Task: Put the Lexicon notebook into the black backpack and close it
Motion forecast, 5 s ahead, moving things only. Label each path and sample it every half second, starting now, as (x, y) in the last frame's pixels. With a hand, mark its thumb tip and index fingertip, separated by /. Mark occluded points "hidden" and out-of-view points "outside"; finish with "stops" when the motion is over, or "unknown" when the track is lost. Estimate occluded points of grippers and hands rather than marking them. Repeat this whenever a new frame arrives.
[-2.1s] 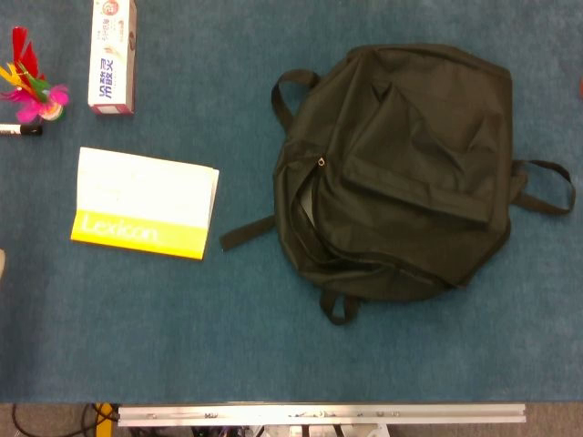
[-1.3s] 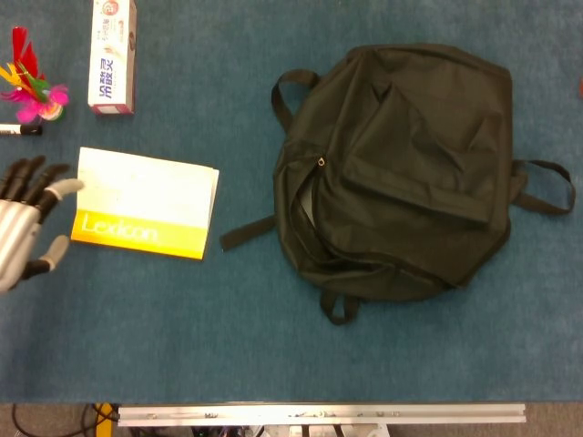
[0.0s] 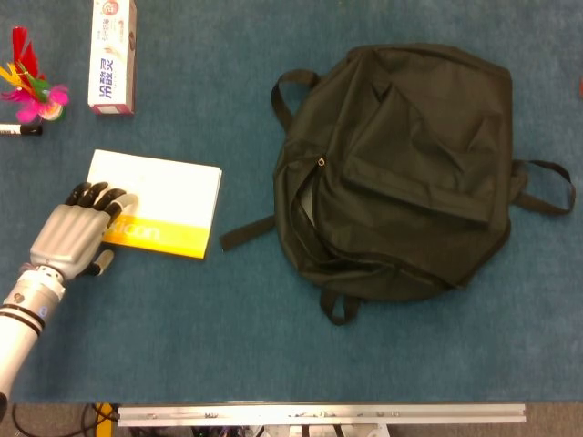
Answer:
white and yellow Lexicon notebook: (151, 203) (159, 201) (167, 197) (174, 182) (179, 167) (184, 162) (191, 166) (167, 166) (155, 174) (151, 177) (150, 177)
left robot hand: (108, 254)/(134, 199) (126, 246)/(150, 196) (138, 239)/(157, 198) (150, 224)/(163, 196) (159, 206)/(167, 190) (160, 194)/(168, 184) (150, 189)/(159, 181) (121, 195)/(129, 188) (105, 205)/(113, 197) (101, 209)/(108, 201) (99, 209)/(107, 201)
right robot hand: outside outside outside outside outside outside outside (505, 268)/(489, 186) (418, 280)/(390, 208) (405, 260)/(382, 188) (413, 226)/(397, 163)

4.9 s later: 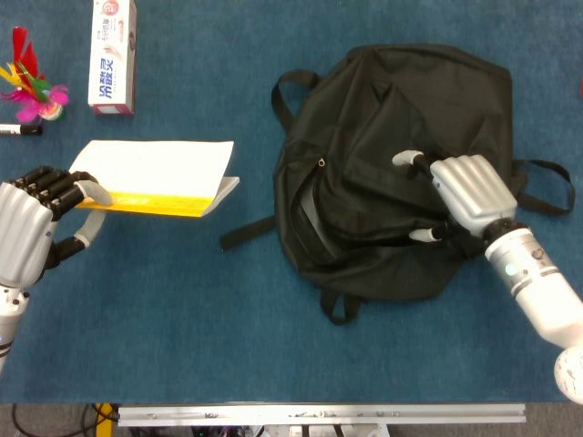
white and yellow Lexicon notebook: (150, 178) (147, 177) (144, 177) (168, 185) (230, 212) (286, 242) (318, 240) (326, 198) (282, 168) (282, 166) (275, 174)
black backpack: (394, 172) (394, 172) (394, 172) (374, 168) (347, 169) (339, 168) (329, 168) (318, 168) (302, 170) (291, 177) (288, 178)
left robot hand: (100, 209)/(108, 201) (97, 208)/(104, 201) (90, 208)/(97, 200) (100, 215)/(108, 206) (162, 231)/(171, 225) (219, 253)/(228, 248) (261, 247)/(271, 241) (274, 208)/(283, 201) (240, 189)/(249, 183) (249, 188)/(261, 177) (240, 192)/(259, 154)
right robot hand: (413, 235)/(396, 161) (414, 188)/(402, 168) (416, 155)/(404, 137) (378, 128)/(364, 109) (344, 117)/(330, 96) (322, 106)/(309, 86) (298, 109)/(283, 88) (296, 107)/(281, 87) (302, 106)/(288, 85) (294, 112)/(280, 88) (298, 109)/(284, 87)

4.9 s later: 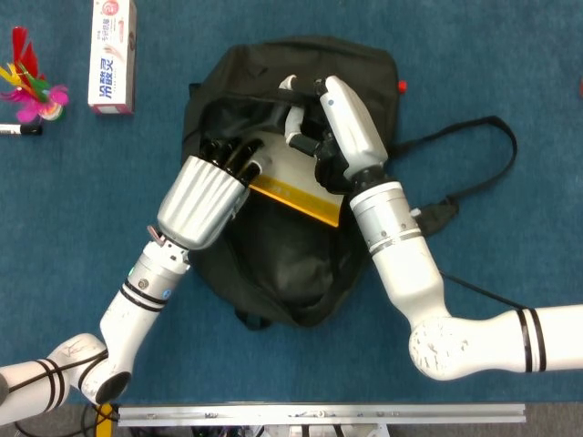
white and yellow Lexicon notebook: (277, 171) (269, 184) (264, 196) (262, 203) (260, 206) (252, 210) (246, 213) stops
black backpack: (290, 178) (283, 175) (275, 178) stops
left robot hand: (247, 191)/(265, 160) (213, 195)/(232, 131) (203, 212)/(227, 136) (215, 228)/(247, 151) (188, 221)/(220, 141) (124, 208)/(134, 116) (77, 199)/(74, 100) (63, 200)/(59, 100) (50, 208)/(40, 110) (31, 227)/(17, 132) (9, 259)/(0, 167)
right robot hand: (297, 109)/(282, 87) (304, 109)/(290, 87) (307, 106)/(293, 84) (308, 110)/(294, 89) (311, 117)/(296, 96) (292, 157)/(284, 125) (280, 207)/(273, 141) (303, 217)/(284, 110) (423, 192)/(409, 101) (568, 182)/(563, 117) outside

